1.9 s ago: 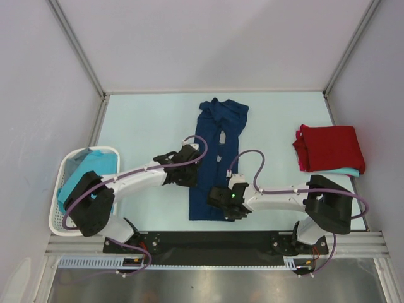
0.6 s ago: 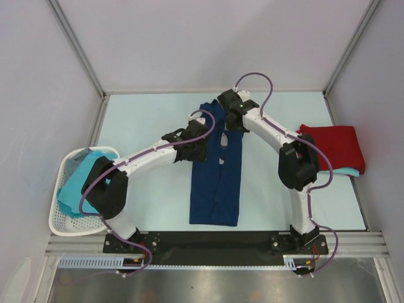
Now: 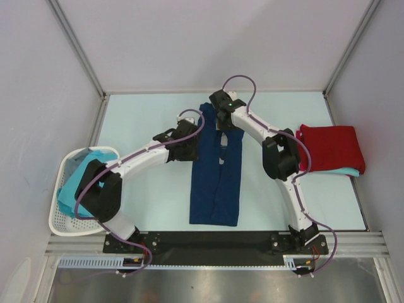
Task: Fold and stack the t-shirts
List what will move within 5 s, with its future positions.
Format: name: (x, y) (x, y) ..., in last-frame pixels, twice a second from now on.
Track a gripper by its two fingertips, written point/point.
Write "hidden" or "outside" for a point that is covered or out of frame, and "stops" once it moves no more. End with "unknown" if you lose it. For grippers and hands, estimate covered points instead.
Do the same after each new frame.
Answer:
robot's left gripper: (189, 157)/(196, 157) (179, 156)/(185, 155) (178, 161)/(184, 160) (188, 165)/(193, 164) (184, 167)/(190, 167) (182, 169)/(188, 168) (186, 172)/(192, 171) (194, 171)/(194, 171) (200, 173)/(208, 173) (182, 161)/(189, 160) (178, 168)/(185, 167)
robot's right gripper: (224, 129)/(234, 129) (221, 129)/(231, 128) (224, 126)/(230, 126) (223, 127)/(229, 127) (207, 124)/(218, 123) (210, 122)/(220, 121) (225, 137)/(235, 136) (221, 124)/(230, 124) (214, 115)/(227, 115) (211, 130)/(222, 128) (204, 126)/(215, 124)

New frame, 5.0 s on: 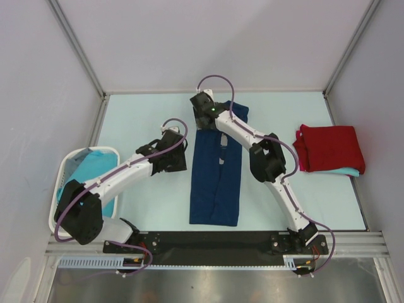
robot's left gripper: (178, 168)/(185, 167) (176, 174)/(183, 173) (177, 175)/(184, 174) (180, 176)/(187, 175) (182, 176)/(188, 175) (184, 176)/(190, 175) (184, 176)/(190, 175) (183, 174)/(189, 174) (182, 177)/(188, 177) (196, 172)/(199, 172) (197, 172)/(201, 172)
robot's right gripper: (204, 126)/(215, 124) (212, 129)/(217, 128) (217, 127)/(217, 127) (237, 110)/(237, 110) (254, 114)/(254, 114) (261, 115)/(263, 115) (234, 94)/(247, 96) (222, 116)/(233, 116) (223, 112)/(231, 112) (218, 115)/(227, 115) (222, 118)/(230, 118)

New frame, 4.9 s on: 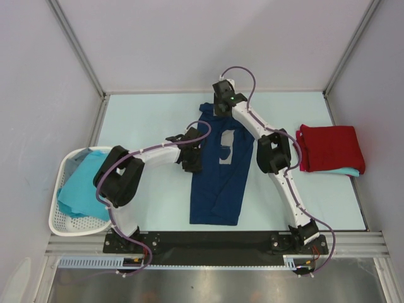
navy blue t-shirt: (222, 160) (222, 160) (222, 160) (222, 160) (222, 161) (222, 165) (221, 168) (221, 170) stops
robot's left gripper: (197, 172)/(200, 172) (199, 169)/(203, 169) (201, 174)/(204, 174) (201, 176)/(204, 176) (201, 177)/(204, 177) (201, 188)/(204, 189) (195, 199)/(197, 200) (194, 186)/(199, 187) (191, 175)/(197, 175) (181, 172)/(186, 172) (182, 177)/(187, 177)
robot's right gripper: (218, 114)/(227, 114) (230, 127)/(239, 127) (233, 145)/(241, 145) (234, 149)/(235, 149) (231, 155)/(231, 155) (229, 160)/(229, 160) (227, 168)/(227, 168) (221, 169)/(232, 169) (216, 127)/(226, 127) (213, 126)/(222, 125) (213, 122)/(220, 121)

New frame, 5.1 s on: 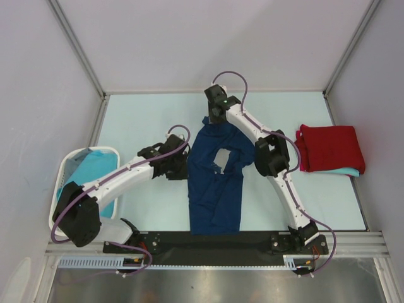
robot's left gripper: (182, 178)/(187, 177) (182, 180)/(187, 179) (183, 180)/(188, 180) (184, 181)/(189, 180) (185, 182)/(189, 181) (185, 183)/(190, 183) (195, 169)/(200, 169) (210, 132)/(214, 131) (209, 124)/(215, 123) (210, 129)/(216, 128) (213, 130)/(220, 129)
robot's right gripper: (214, 122)/(220, 122) (215, 126)/(218, 125) (219, 125)/(219, 125) (229, 117)/(229, 117) (233, 118)/(235, 118) (225, 106)/(230, 107) (236, 134)/(241, 133) (250, 112)/(256, 113) (246, 129)/(251, 129) (246, 131)/(251, 132) (246, 132)/(251, 133)

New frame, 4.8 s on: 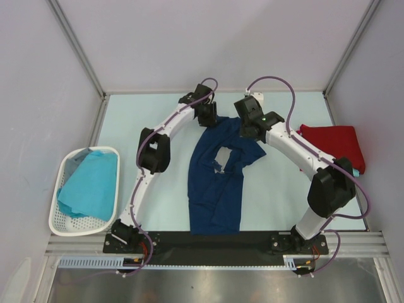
navy blue t-shirt: (221, 171) (221, 171) (221, 171) (219, 169) (215, 167) stops
robot's left gripper: (212, 127)/(218, 126) (218, 131)/(221, 131) (217, 131)/(217, 131) (204, 127)/(204, 127) (192, 123)/(192, 123) (188, 122)/(191, 121) (186, 116)/(190, 115) (184, 144)/(188, 144) (179, 154)/(183, 154) (181, 155)/(184, 155) (186, 159)/(189, 159)
robot's right gripper: (246, 132)/(251, 132) (247, 134)/(252, 134) (249, 136)/(253, 136) (249, 137)/(253, 138) (250, 139)/(253, 139) (246, 140)/(252, 140) (230, 131)/(236, 131) (222, 121)/(227, 121) (228, 130)/(232, 129) (237, 129)/(242, 129) (246, 127)/(253, 127)

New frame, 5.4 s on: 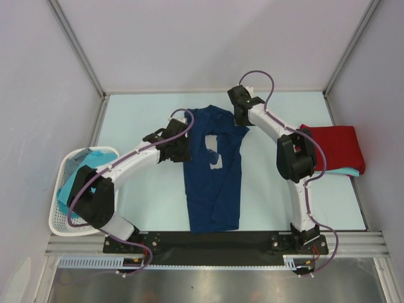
robot's left gripper: (187, 160)/(190, 160) (186, 164)/(189, 164) (185, 167)/(187, 167) (183, 170)/(186, 170) (183, 170)/(186, 170) (184, 171)/(187, 170) (182, 172)/(185, 172) (180, 175)/(183, 175) (179, 177)/(182, 177) stops
robot's right gripper: (242, 125)/(250, 124) (224, 130)/(231, 129) (223, 131)/(231, 130) (224, 128)/(227, 128) (226, 129)/(226, 129) (218, 116)/(218, 116) (207, 108)/(207, 108) (197, 111)/(197, 111) (188, 115)/(188, 115) (182, 110)/(182, 110) (182, 103)/(182, 103)

